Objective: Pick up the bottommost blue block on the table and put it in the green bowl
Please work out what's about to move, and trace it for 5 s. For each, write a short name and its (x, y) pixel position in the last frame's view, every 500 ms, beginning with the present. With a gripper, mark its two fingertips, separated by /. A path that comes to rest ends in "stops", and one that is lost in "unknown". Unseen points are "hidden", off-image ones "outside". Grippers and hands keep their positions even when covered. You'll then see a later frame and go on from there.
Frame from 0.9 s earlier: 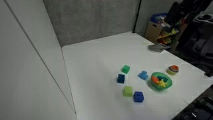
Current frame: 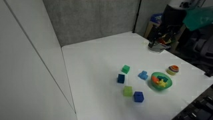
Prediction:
gripper: (166, 41)/(152, 46) (153, 57)/(140, 61) (147, 72)/(136, 76) (146, 81)/(136, 87) (146, 87)/(137, 94) (146, 90)/(136, 95) (145, 89)/(134, 93) (142, 94)/(131, 96) (143, 94)/(132, 97) (144, 94)/(133, 97) (147, 96)/(136, 99)

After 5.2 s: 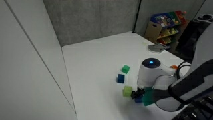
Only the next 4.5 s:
dark blue cube block: (139, 97) (140, 96) (143, 87) (149, 77) (158, 76) stops
gripper: (147, 95)/(136, 99) (147, 97)/(138, 100) (148, 88)/(141, 90) (154, 75)/(147, 77) (165, 74)/(158, 76) (169, 76)/(160, 78) (169, 71)/(157, 73) (174, 69)/(162, 71) (183, 58)/(171, 59) (193, 38)/(180, 41)

